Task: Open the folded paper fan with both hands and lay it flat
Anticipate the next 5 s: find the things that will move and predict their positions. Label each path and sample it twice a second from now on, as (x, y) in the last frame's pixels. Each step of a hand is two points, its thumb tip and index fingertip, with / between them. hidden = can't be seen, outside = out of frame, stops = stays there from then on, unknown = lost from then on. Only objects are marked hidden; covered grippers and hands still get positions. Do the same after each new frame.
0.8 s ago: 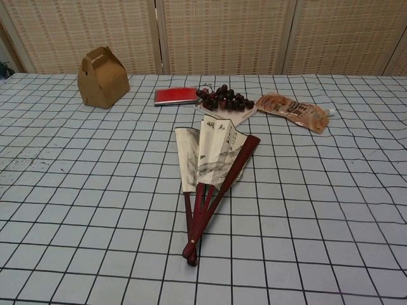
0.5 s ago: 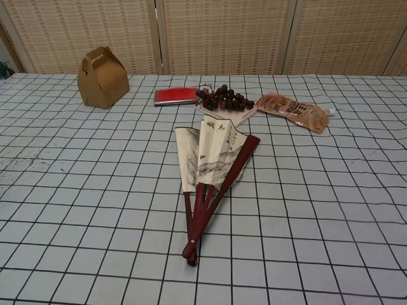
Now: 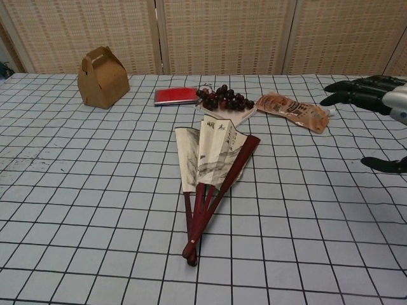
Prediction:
paper folding fan with dark red ribs: (212, 170) (212, 170) (212, 170) (212, 171) (209, 167) (186, 142) (153, 109) (146, 73) (121, 64) (109, 61) (100, 64)
left robot hand: outside outside outside outside outside outside outside (38, 160)/(43, 152) (55, 118)/(46, 112) (79, 117)/(70, 113) (88, 111)/(70, 109)
right robot hand: (361, 161)/(321, 104) (304, 169)/(276, 131) (254, 177)/(238, 155) (238, 181)/(229, 166) (235, 170)/(233, 161) (216, 130)/(215, 120) (197, 82)/(201, 76) (199, 52)/(205, 45) (181, 43)/(188, 36) (167, 41)/(175, 33) (157, 42)/(164, 35)

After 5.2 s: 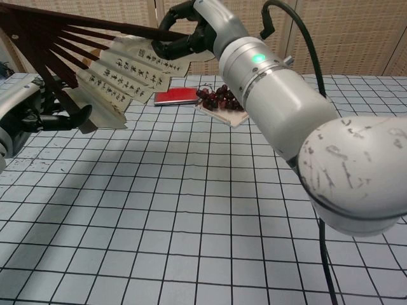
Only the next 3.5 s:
paper folding fan with dark red ribs: (97, 66) (127, 62) (140, 51) (135, 39) (143, 42) (167, 68) (188, 110) (227, 141)
left robot hand: (90, 107)/(67, 107) (77, 99)/(65, 104) (66, 96)/(53, 100) (52, 93)/(39, 95) (42, 97)/(31, 97) (43, 115)/(32, 111) (52, 153)/(41, 137) (31, 167)/(28, 136)
right robot hand: (153, 43)/(160, 36) (169, 25)/(177, 15) (199, 8)/(205, 0) (225, 3)/(229, 0) (252, 3)/(256, 0) (276, 27)/(281, 22) (291, 81)/(294, 73) (334, 141)/(313, 99)

